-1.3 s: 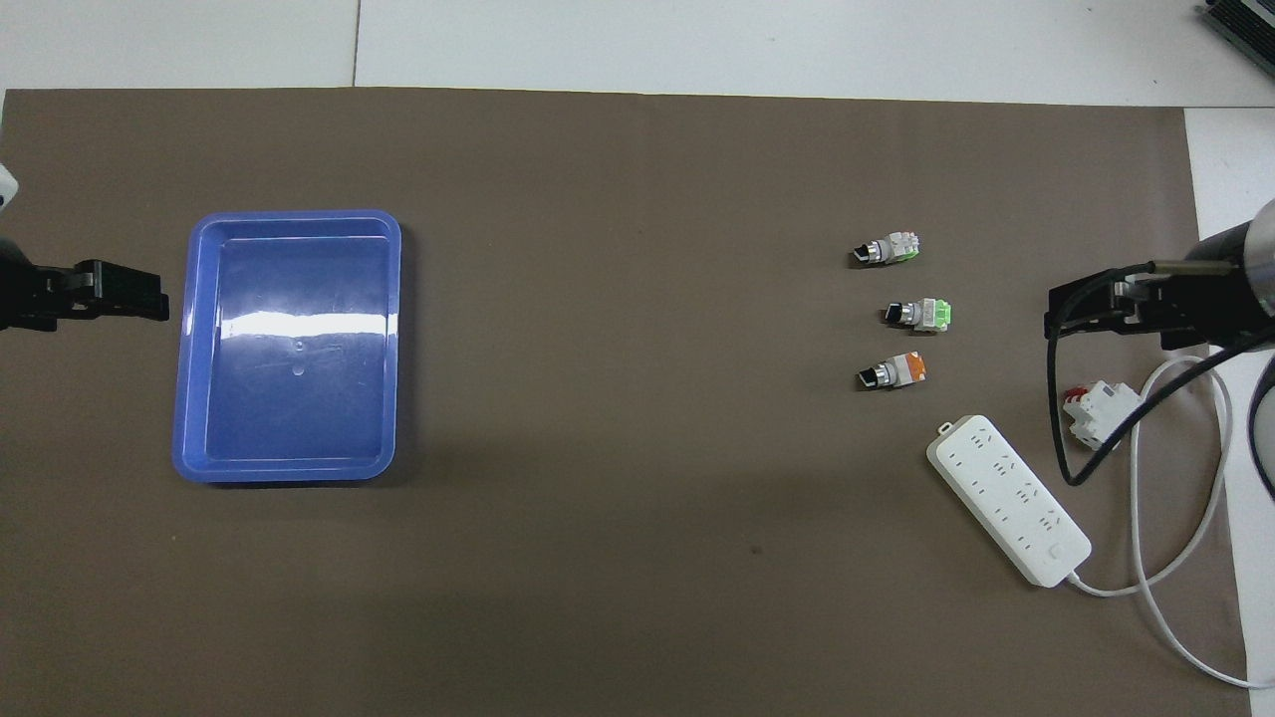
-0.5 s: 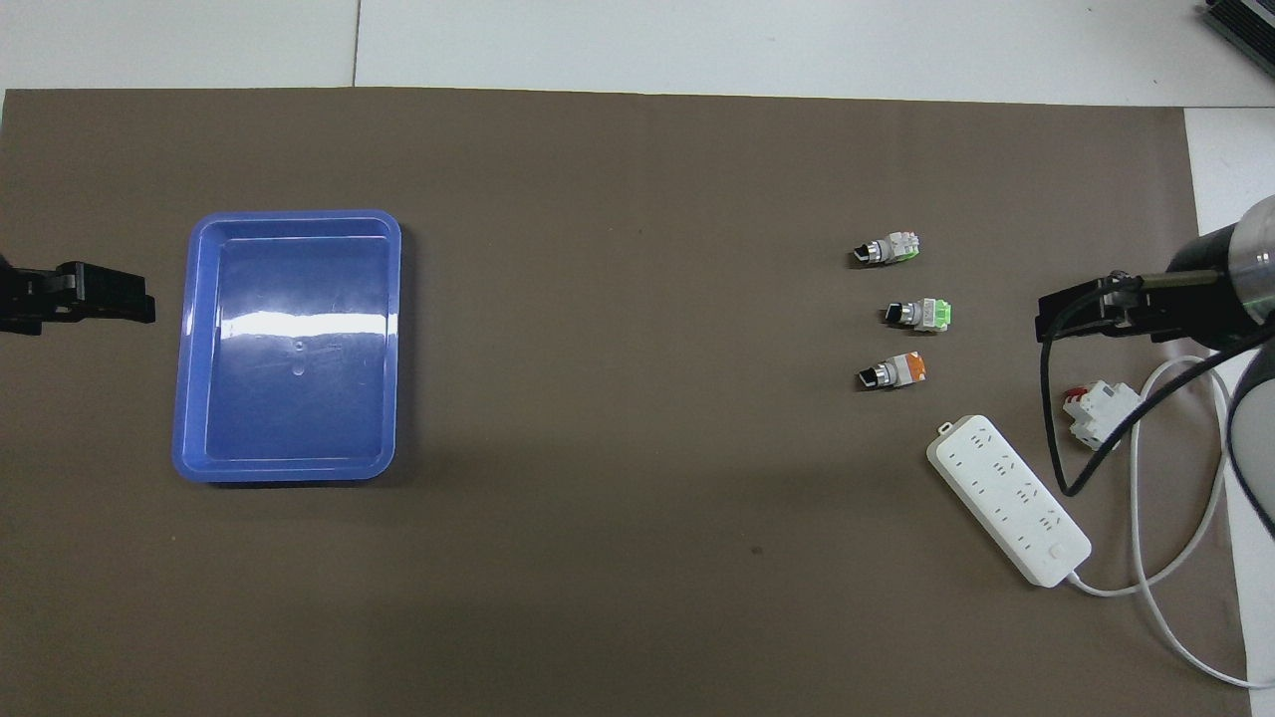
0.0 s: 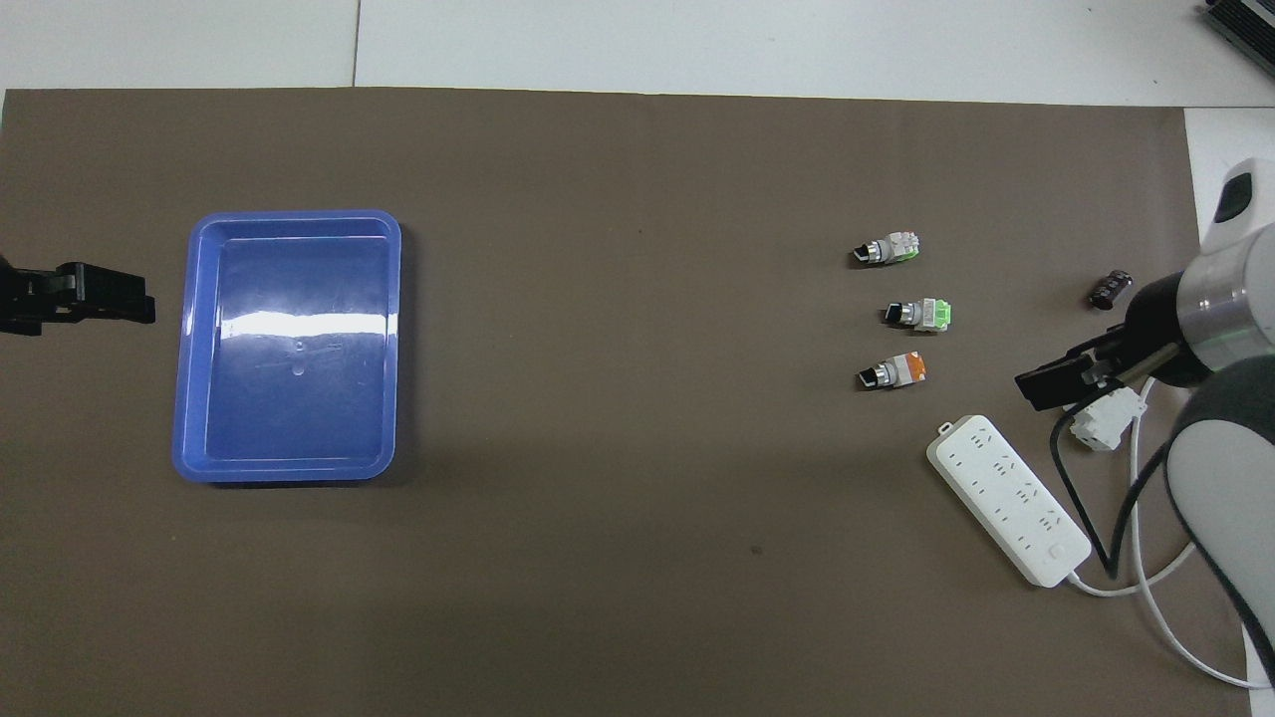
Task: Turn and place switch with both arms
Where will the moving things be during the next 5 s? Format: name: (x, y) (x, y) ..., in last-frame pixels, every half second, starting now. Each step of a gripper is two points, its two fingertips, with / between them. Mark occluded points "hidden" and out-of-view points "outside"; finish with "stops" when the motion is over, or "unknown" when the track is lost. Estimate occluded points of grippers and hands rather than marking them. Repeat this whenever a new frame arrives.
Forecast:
robot's right gripper: (1105, 338)/(1025, 390) (1033, 339)/(1008, 425) (971, 329)/(982, 413) (926, 339)/(951, 413) (907, 345)/(936, 414) (887, 357)/(915, 424) (886, 351)/(913, 416) (890, 349)/(915, 414) (897, 348)/(920, 413) stops

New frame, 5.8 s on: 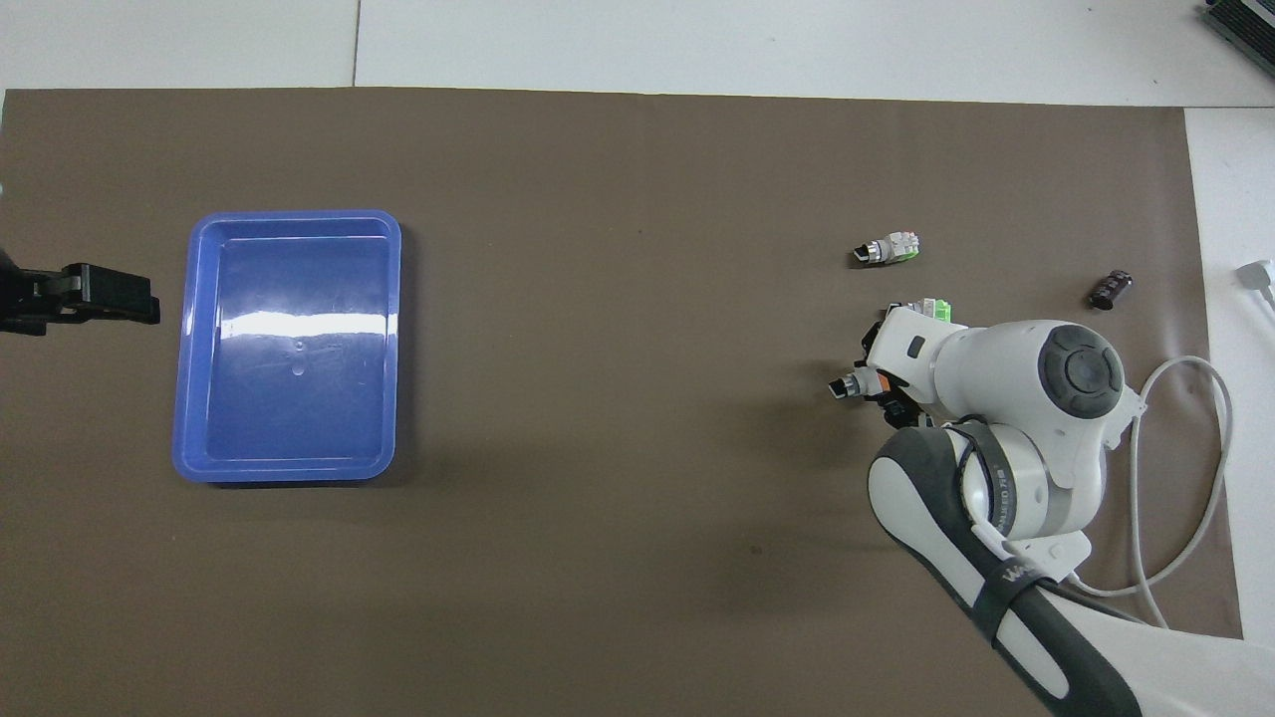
selector switch with orange and green blocks: (865, 382) (765, 375) (703, 371) (672, 378) (620, 379) (587, 395) (576, 402) stops
robot's left gripper: (147, 309)/(39, 321) (199, 307)/(105, 323) (280, 303)/(221, 337) (391, 330)/(355, 364) (465, 345)/(443, 376) (504, 344)/(486, 371) (517, 359)/(503, 381) (532, 376)/(521, 392) (550, 390)/(540, 403) stops
robot's right gripper: (864, 365)/(874, 394) (769, 357)/(773, 389) (713, 353)/(712, 390) (671, 357)/(666, 395) (632, 358)/(627, 397) (598, 374)/(596, 414) (584, 382)/(584, 422) stops

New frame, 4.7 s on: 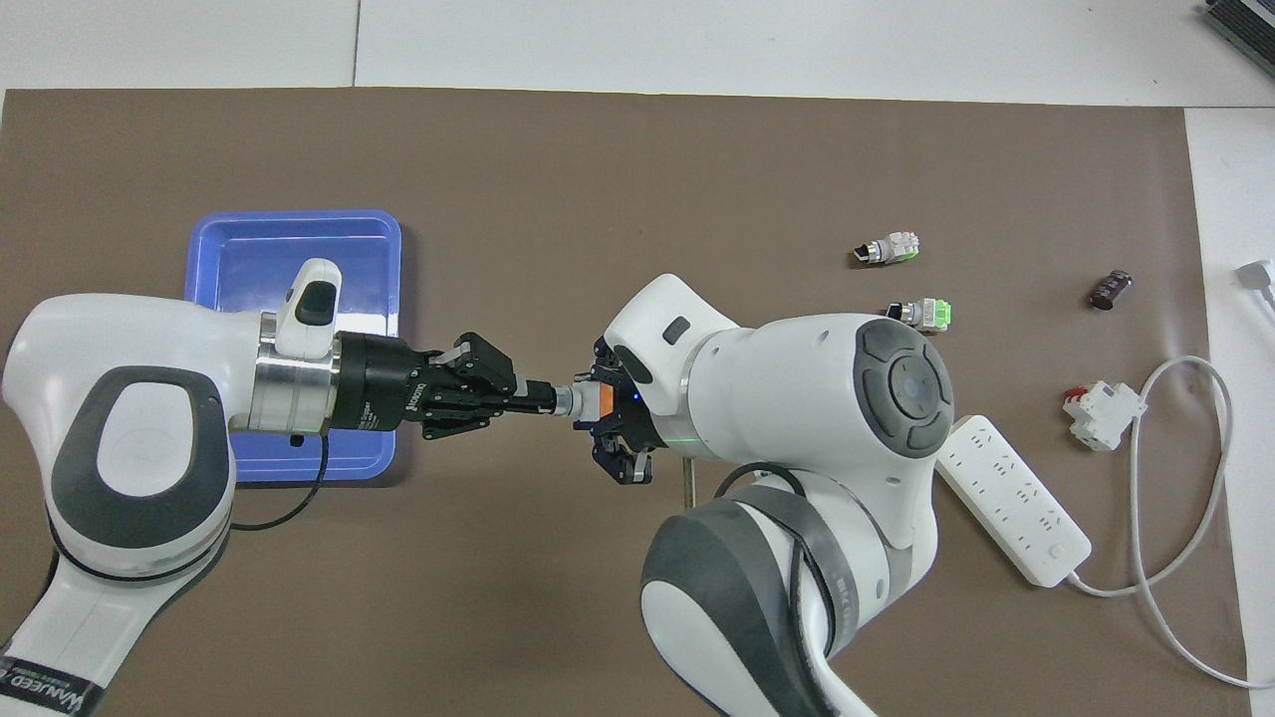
selector switch with orange and green blocks: (576, 402) (577, 401) (587, 387) (595, 374) (596, 367) (596, 366) (590, 356) (587, 351) (564, 325) (496, 311) (388, 315)
robot's left gripper: (546, 391)/(542, 397) (546, 391)/(542, 397) (555, 378)/(552, 387) (558, 361)/(557, 371) (559, 358)/(562, 367) (558, 357)/(561, 366) (554, 344)/(559, 352) (554, 340)/(558, 348) (522, 311)/(526, 320) (480, 305)/(483, 314) (382, 313)/(380, 322)
robot's right gripper: (584, 381)/(583, 421) (583, 381)/(583, 421) (593, 370)/(591, 411) (598, 354)/(595, 394) (601, 350)/(598, 389) (600, 348)/(597, 388) (596, 333)/(591, 409) (597, 328)/(591, 419) (599, 382)/(602, 474) (637, 387)/(642, 478) (716, 373)/(718, 467)

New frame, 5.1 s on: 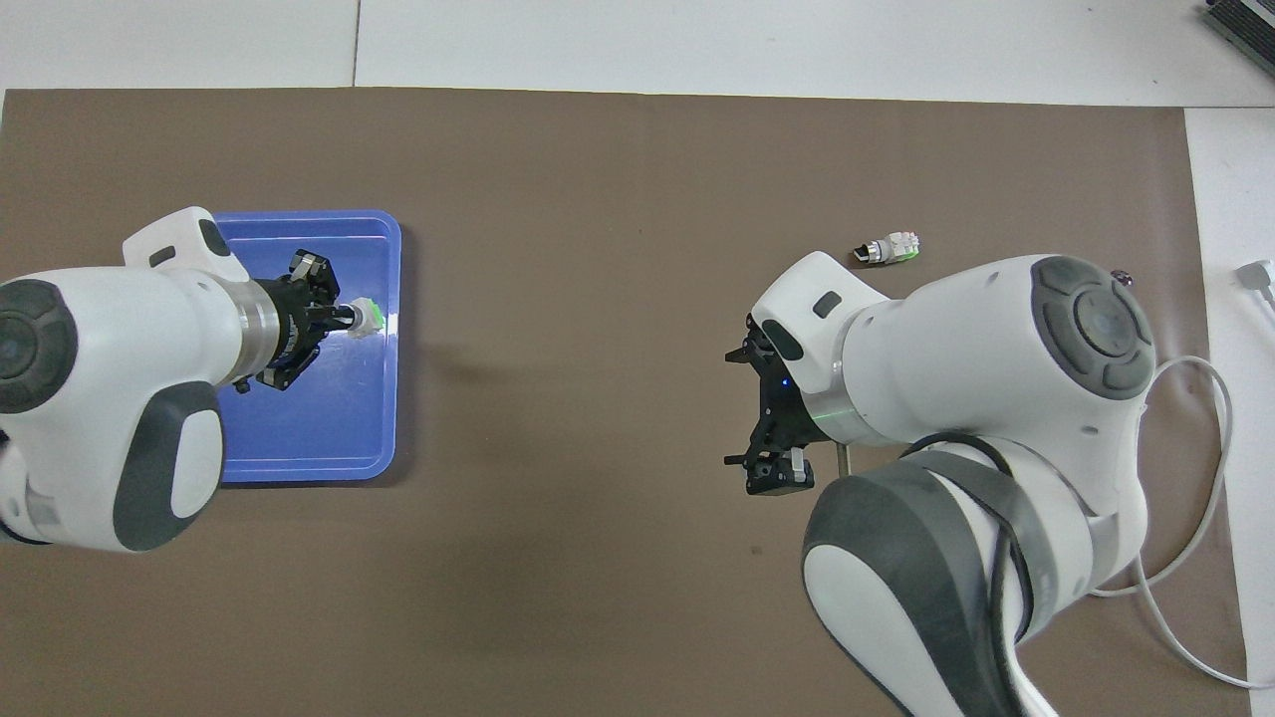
selector switch with orange and green blocks: (359, 317) (269, 342) (231, 386) (225, 388) (221, 388) (220, 381) (224, 365) stops
robot's left gripper: (345, 309)/(343, 318) (250, 329)/(244, 335) (207, 377)/(199, 381) (200, 379)/(192, 382) (199, 380)/(191, 383) (206, 379)/(189, 384) (219, 359)/(165, 373) (252, 314)/(186, 322) (234, 311)/(152, 319) (204, 325)/(105, 332) (198, 327)/(88, 334)
robot's right gripper: (731, 363)/(731, 458) (802, 340)/(790, 432) (845, 308)/(801, 391) (886, 292)/(807, 349) (953, 278)/(855, 306) (1014, 298)/(906, 295) (1037, 315)/(929, 301) (1058, 325)/(950, 308) (1099, 321)/(991, 302) (1132, 335)/(1024, 315) (1147, 335)/(1039, 313)

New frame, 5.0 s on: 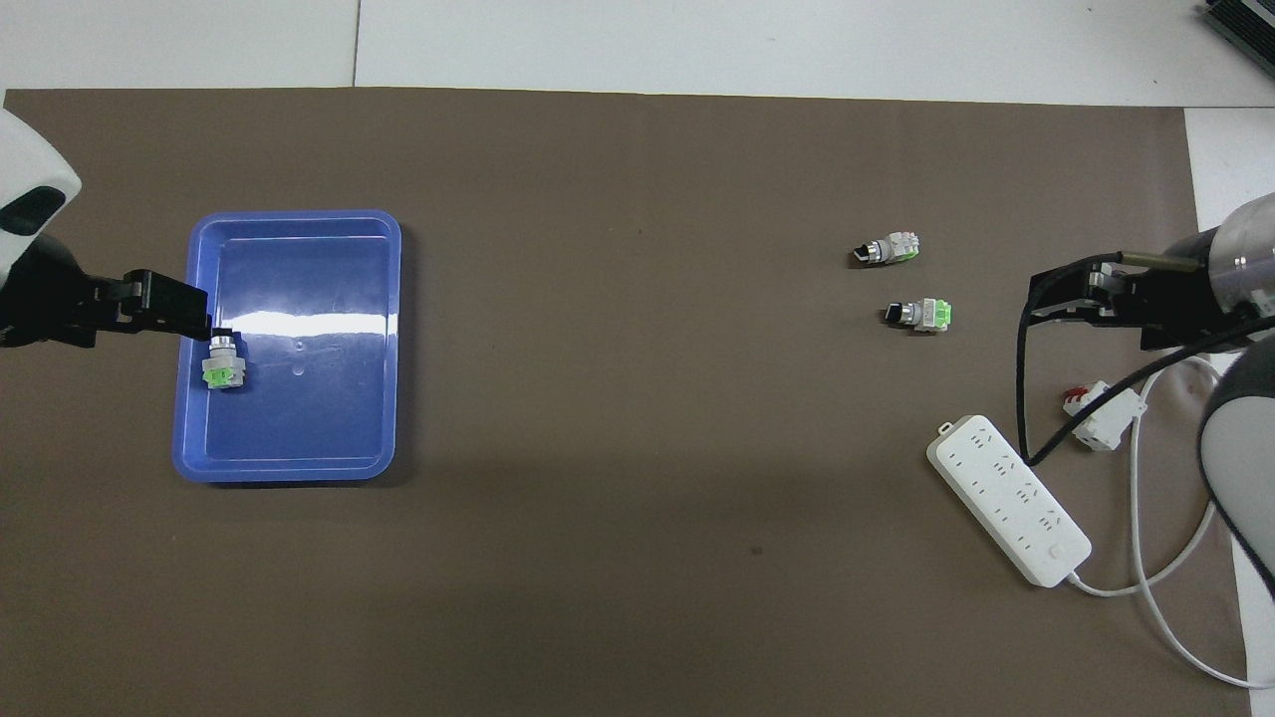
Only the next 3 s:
robot's left gripper: (198, 327)/(87, 334) (200, 328)/(89, 335) (200, 327)/(89, 334) (196, 317)/(86, 325) (177, 313)/(63, 320) stops

